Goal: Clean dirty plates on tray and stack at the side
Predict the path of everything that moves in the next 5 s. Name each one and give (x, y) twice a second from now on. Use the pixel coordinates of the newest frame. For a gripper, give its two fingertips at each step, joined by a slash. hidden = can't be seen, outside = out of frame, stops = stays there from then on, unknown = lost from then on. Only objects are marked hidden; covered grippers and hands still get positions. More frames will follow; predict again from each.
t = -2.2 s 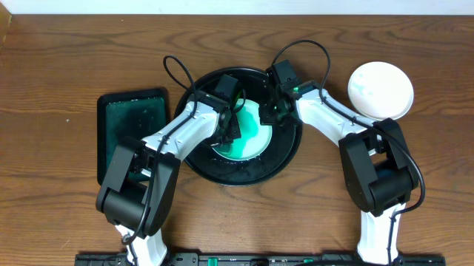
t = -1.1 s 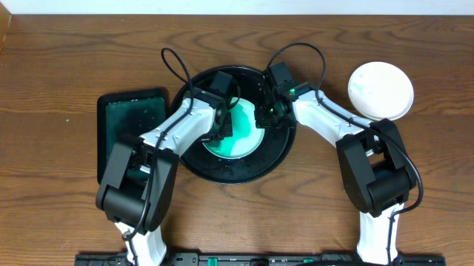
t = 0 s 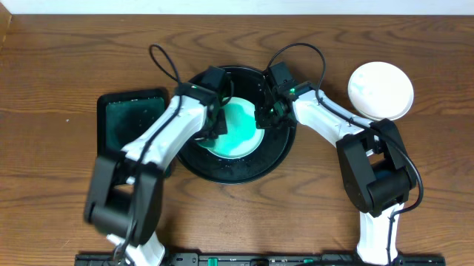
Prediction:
light green plate: (233, 128) (232, 128) (233, 128) (236, 127) (235, 127) (231, 125) (239, 118) (241, 117) (242, 116) (242, 116) (238, 115)
green sponge: (210, 133) (167, 140) (135, 147) (140, 156) stops
robot's left gripper: (205, 134)/(207, 133) (151, 130)/(153, 129) (128, 144)/(137, 140) (127, 150)/(150, 137) stops
robot's right gripper: (262, 122)/(262, 122) (261, 119)/(261, 119) (265, 117)/(265, 117) (265, 112)/(276, 107) (261, 121)/(271, 121) (261, 115)/(261, 115) (277, 101)/(277, 101) (265, 121)/(278, 118) (260, 104)/(290, 104) (260, 104)/(281, 105) (266, 107)/(266, 107)

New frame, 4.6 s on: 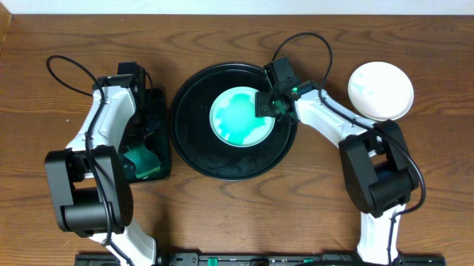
light green plate: (242, 116) (237, 115) (238, 115) (238, 115) (238, 115) (238, 113) (233, 112) (228, 111) (222, 110) (230, 91) (241, 87)
robot's right gripper: (257, 107)/(277, 107) (265, 107)/(265, 107) (271, 101)/(271, 101) (268, 109)/(284, 105) (262, 116)/(271, 115) (274, 108)/(274, 108) (258, 111)/(272, 113) (255, 114)/(255, 114) (253, 108)/(253, 108) (263, 84)/(263, 84) (279, 62)/(279, 62)

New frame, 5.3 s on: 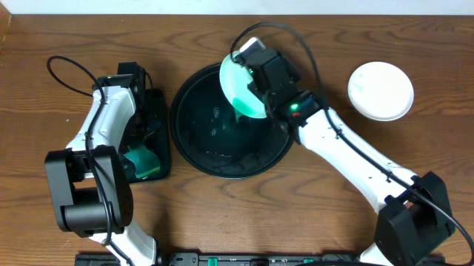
light green plate: (248, 84) (259, 81) (262, 81) (256, 85) (250, 92) (263, 95) (344, 66) (400, 81) (384, 91) stops
robot's right gripper: (270, 63)/(270, 63) (267, 59)/(267, 59) (267, 59)/(267, 59) (261, 67)/(261, 67) (258, 70)/(258, 70) (283, 71)/(283, 71) (384, 74)/(384, 74) (432, 98)/(432, 98) (412, 107)/(413, 108) (385, 93)/(397, 100) (370, 47)/(392, 47)

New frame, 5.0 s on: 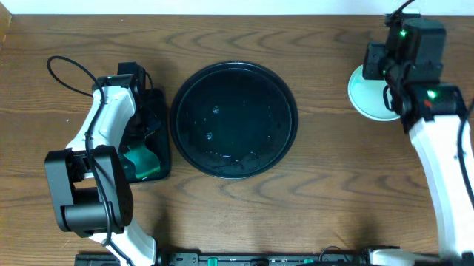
robot's left gripper: (127, 150)/(152, 136) (127, 150)/(152, 136) (128, 144)/(152, 130) (126, 127)/(152, 112) (63, 136)/(101, 117) (58, 144)/(98, 126) (58, 144)/(98, 126) (58, 144)/(98, 126) (60, 149)/(100, 132) (77, 134)/(117, 124) (96, 138)/(134, 135)
robot's right gripper: (370, 47)/(392, 47) (371, 51)/(429, 43) (367, 74)/(423, 65) (367, 73)/(423, 63) (367, 78)/(422, 69) (365, 90)/(419, 81) (363, 111)/(415, 101) (363, 115)/(414, 105) stops

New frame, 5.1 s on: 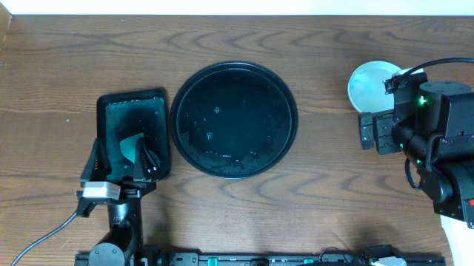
robot's left gripper: (100, 140)/(137, 137) (118, 143)/(151, 139) (130, 154)/(160, 149) stops
robot's right gripper: (363, 115)/(414, 105) (363, 115)/(414, 105) (363, 115)/(414, 105) (363, 115)/(414, 105) (363, 115)/(414, 105) (367, 116)/(420, 106) (378, 137)/(432, 137) (362, 142)/(406, 141) (354, 144)/(395, 144) (344, 151)/(383, 150) (342, 152)/(381, 150)

